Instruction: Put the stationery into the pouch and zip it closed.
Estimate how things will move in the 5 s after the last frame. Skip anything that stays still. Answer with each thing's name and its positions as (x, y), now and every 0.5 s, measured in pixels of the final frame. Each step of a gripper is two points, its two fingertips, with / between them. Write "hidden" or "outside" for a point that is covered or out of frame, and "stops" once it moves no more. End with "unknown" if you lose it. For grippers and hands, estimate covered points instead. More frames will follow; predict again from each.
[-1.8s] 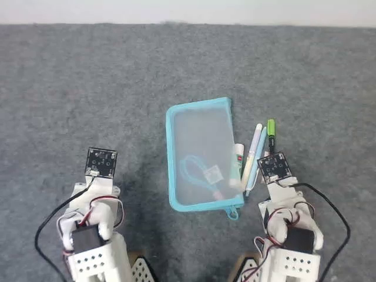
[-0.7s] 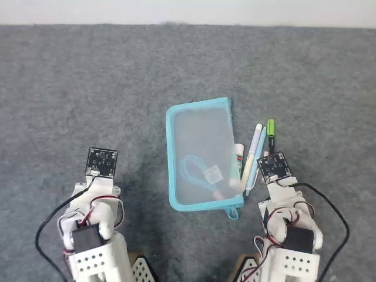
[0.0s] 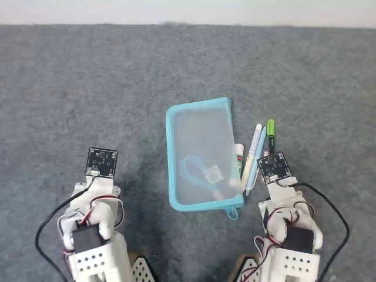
translucent zip pouch with blue trim: (203, 155) (203, 155) (203, 155) (203, 155) (195, 152) (184, 149) (184, 149) (175, 135) (165, 120) (155, 106) (156, 107)
right gripper: (271, 190)/(277, 189) (271, 190)/(277, 189) (269, 187)/(276, 185) (242, 169)/(251, 165) (223, 151)/(232, 147) (204, 135)/(213, 131) (227, 174)/(236, 169) (220, 160)/(231, 155) (212, 146)/(226, 140) (205, 133)/(221, 126) (211, 139)/(226, 132)

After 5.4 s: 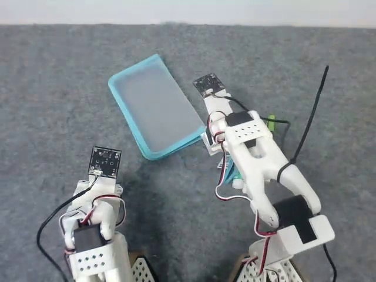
translucent zip pouch with blue trim: (156, 107) (156, 107) (156, 107) (156, 107) (156, 109) (155, 119) (154, 124) (152, 126) (151, 126) (148, 126) (144, 124)
left gripper: (104, 190)/(110, 191) (104, 190)/(110, 191) (104, 190)/(110, 191) (104, 190)/(110, 191) (104, 188)/(111, 188) (104, 174)/(111, 175) (108, 167)/(118, 170) (112, 166)/(125, 170) (112, 166)/(125, 170) (112, 166)/(125, 170) (112, 155)/(129, 159)
right gripper: (215, 143)/(231, 137) (217, 143)/(235, 135) (220, 150)/(235, 143) (221, 146)/(232, 140) (222, 149)/(226, 146) (211, 162)/(216, 158) (198, 166)/(203, 162) (191, 167)/(198, 161) (194, 170)/(204, 163) (192, 171)/(203, 163) (189, 158)/(201, 150)

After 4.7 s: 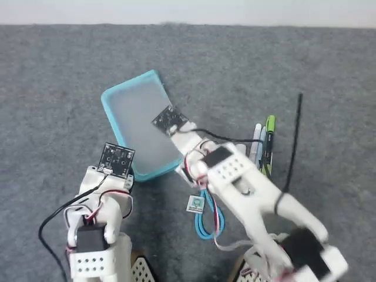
translucent zip pouch with blue trim: (147, 126) (142, 123) (142, 123) (142, 123) (142, 123) (142, 123) (146, 122) (147, 119) (141, 114) (139, 117) (139, 127)
left gripper: (112, 166)/(125, 170) (112, 147)/(132, 152) (156, 151)/(178, 161) (100, 146)/(124, 147) (86, 147)/(109, 146) (86, 147)/(109, 146) (93, 138)/(116, 137) (98, 129)/(122, 128) (97, 124)/(124, 120) (109, 129)/(141, 130) (129, 141)/(167, 152)
right gripper: (192, 171)/(202, 163) (188, 149)/(200, 141) (222, 158)/(236, 151) (203, 175)/(218, 165) (195, 175)/(203, 168) (196, 173)/(201, 170) (208, 154)/(213, 150) (214, 144)/(220, 141) (207, 158)/(212, 155) (204, 163)/(209, 159) (204, 161)/(209, 157)

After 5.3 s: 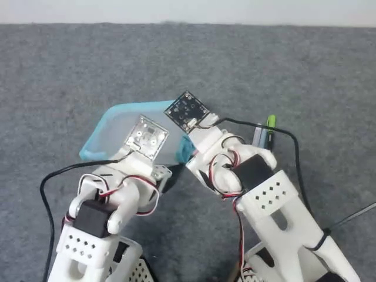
translucent zip pouch with blue trim: (140, 132) (140, 131) (166, 112) (199, 111) (196, 113) (193, 115) (199, 115) (202, 129) (193, 120) (198, 136) (175, 123)
left gripper: (141, 148)/(183, 164) (141, 141)/(190, 153) (122, 135)/(161, 146) (123, 139)/(163, 151) (127, 137)/(173, 150) (130, 134)/(182, 148) (129, 133)/(179, 148) (129, 135)/(153, 143) (125, 135)/(156, 144) (143, 143)/(150, 146) (125, 145)/(131, 146)
right gripper: (204, 159)/(209, 156) (204, 160)/(209, 157) (216, 157)/(221, 154) (219, 154)/(224, 150) (211, 154)/(216, 151) (204, 156)/(209, 152) (200, 172)/(204, 167) (217, 173)/(221, 169) (211, 165)/(216, 160) (200, 192)/(203, 187) (229, 160)/(233, 156)

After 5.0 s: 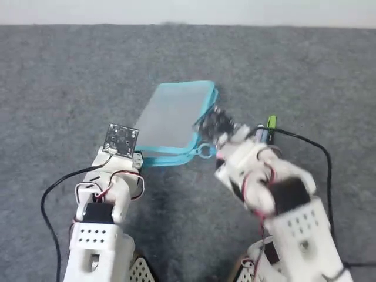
translucent zip pouch with blue trim: (175, 123) (164, 124) (156, 124) (156, 124) (156, 124) (156, 124) (160, 123) (167, 121) (173, 119) (178, 118) (178, 122)
black marker with green cap: (269, 148) (269, 148) (269, 148) (268, 148) (256, 151) (205, 175) (186, 185) (177, 158) (169, 130) (160, 108) (156, 107)
left gripper: (125, 145)/(131, 146) (117, 145)/(124, 147) (111, 146)/(117, 147) (111, 146)/(117, 147) (111, 146)/(117, 147) (111, 146)/(117, 147) (117, 145)/(123, 146) (126, 144)/(133, 146) (135, 144)/(142, 146) (142, 144)/(148, 146) (137, 145)/(144, 147)
right gripper: (229, 160)/(233, 156) (239, 160)/(249, 156) (250, 159)/(265, 155) (260, 154)/(275, 152) (257, 159)/(265, 157) (219, 192)/(224, 185) (203, 199)/(207, 193) (202, 177)/(210, 170) (201, 154)/(213, 147) (214, 141)/(229, 135) (266, 165)/(282, 164)

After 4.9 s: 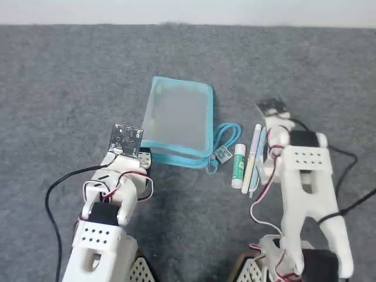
translucent zip pouch with blue trim: (178, 122) (178, 122) (178, 123) (178, 123) (178, 123) (178, 123) (178, 123) (178, 123) (176, 119) (174, 116) (173, 113)
left gripper: (137, 145)/(144, 147) (137, 145)/(144, 147) (138, 146)/(145, 149) (138, 146)/(145, 149) (138, 146)/(145, 149) (138, 146)/(145, 149) (138, 146)/(145, 149) (138, 146)/(145, 149) (142, 145)/(148, 147) (145, 143)/(152, 146) (148, 142)/(154, 145)
right gripper: (268, 164)/(283, 164) (260, 167)/(277, 166) (261, 170)/(273, 169) (253, 175)/(264, 172) (245, 179)/(255, 175) (204, 206)/(210, 197) (199, 168)/(207, 161) (191, 155)/(199, 148) (189, 147)/(197, 140) (186, 140)/(196, 133) (184, 133)/(194, 126)

